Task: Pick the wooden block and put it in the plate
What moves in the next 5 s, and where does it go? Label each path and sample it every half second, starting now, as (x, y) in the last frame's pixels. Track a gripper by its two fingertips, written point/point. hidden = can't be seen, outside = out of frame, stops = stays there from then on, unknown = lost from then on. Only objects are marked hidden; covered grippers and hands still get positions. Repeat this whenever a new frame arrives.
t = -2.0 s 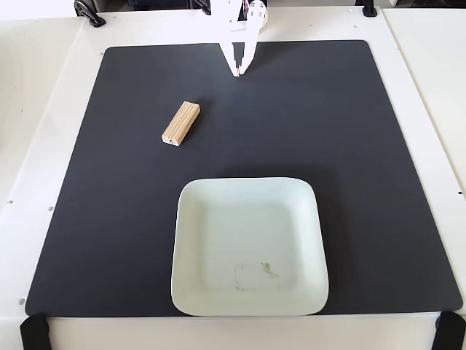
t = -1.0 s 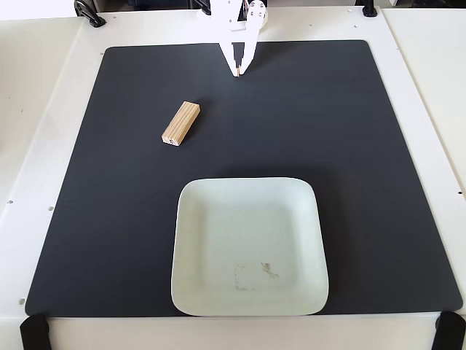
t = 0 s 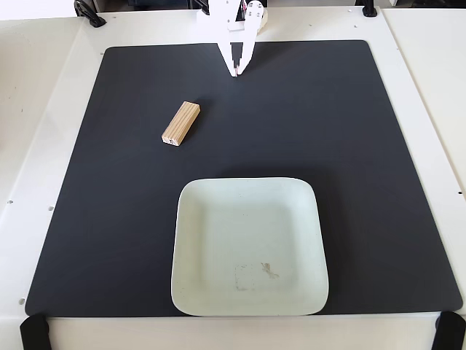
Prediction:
wooden block: (181, 123) (181, 123) (181, 123) (181, 123) (181, 123) (181, 123) (181, 123) (184, 124) (193, 115) (205, 90) (219, 68)
white robot gripper: (234, 76)/(239, 74) (209, 66)/(215, 66) (184, 57)/(190, 58) (167, 91)/(197, 97) (159, 115)/(200, 124) (160, 120)/(201, 130) (162, 123)/(204, 133) (168, 127)/(202, 135) (182, 120)/(205, 125) (193, 95)/(217, 98) (206, 72)/(234, 73)

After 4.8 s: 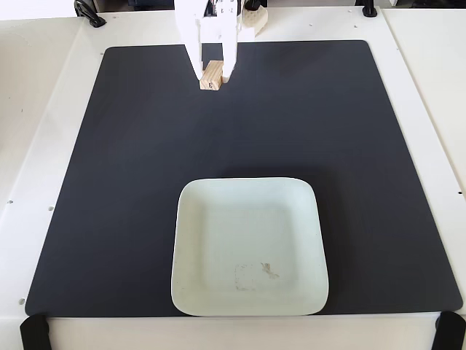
wooden block: (212, 75) (234, 104) (264, 205) (267, 210) (250, 229) (239, 242) stops
white robot gripper: (200, 79)/(225, 82) (219, 110)/(251, 109) (246, 213)/(282, 209) (250, 217)/(285, 214) (233, 218)/(309, 200) (225, 191)/(288, 174) (232, 143)/(239, 140) (241, 93)/(247, 90) (236, 80)/(241, 78) (235, 76)/(240, 74) (234, 76)/(240, 74)

